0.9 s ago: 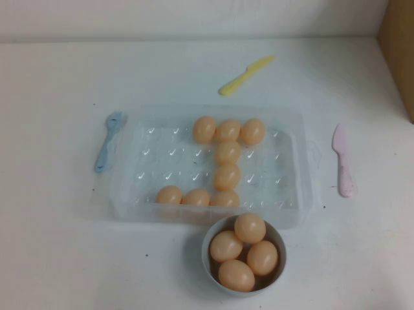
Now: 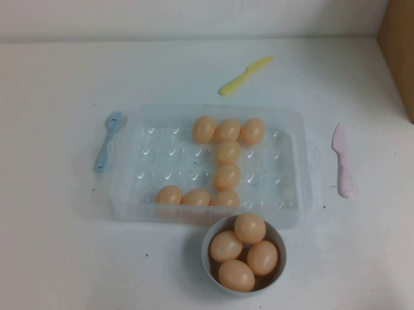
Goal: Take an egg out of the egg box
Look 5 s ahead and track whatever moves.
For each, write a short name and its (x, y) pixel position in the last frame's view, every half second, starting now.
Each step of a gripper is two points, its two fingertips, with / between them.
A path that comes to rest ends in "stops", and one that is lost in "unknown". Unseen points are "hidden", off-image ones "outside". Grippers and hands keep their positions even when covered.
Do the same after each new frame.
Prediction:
robot's left gripper: outside outside outside outside (17, 242)/(17, 242) (38, 166)/(38, 166) (150, 147)/(150, 147) (150, 168)/(170, 181) (160, 182)/(179, 196) (159, 192)/(178, 206) (162, 199)/(178, 211)

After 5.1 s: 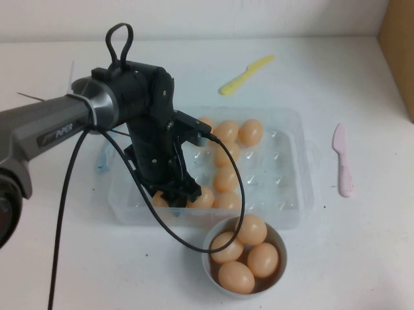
brown egg: (164, 201) (171, 166) (224, 226) (246, 253) (249, 253) (252, 252) stops
robot's left gripper: (162, 199)/(178, 210) (170, 157)/(187, 171) (250, 234)/(265, 256) (248, 241)/(261, 263) (246, 236)/(262, 263) (230, 192)/(236, 200) (166, 206)/(166, 206) (120, 214)/(120, 214) (91, 245)/(91, 245) (43, 253)/(43, 254) outside

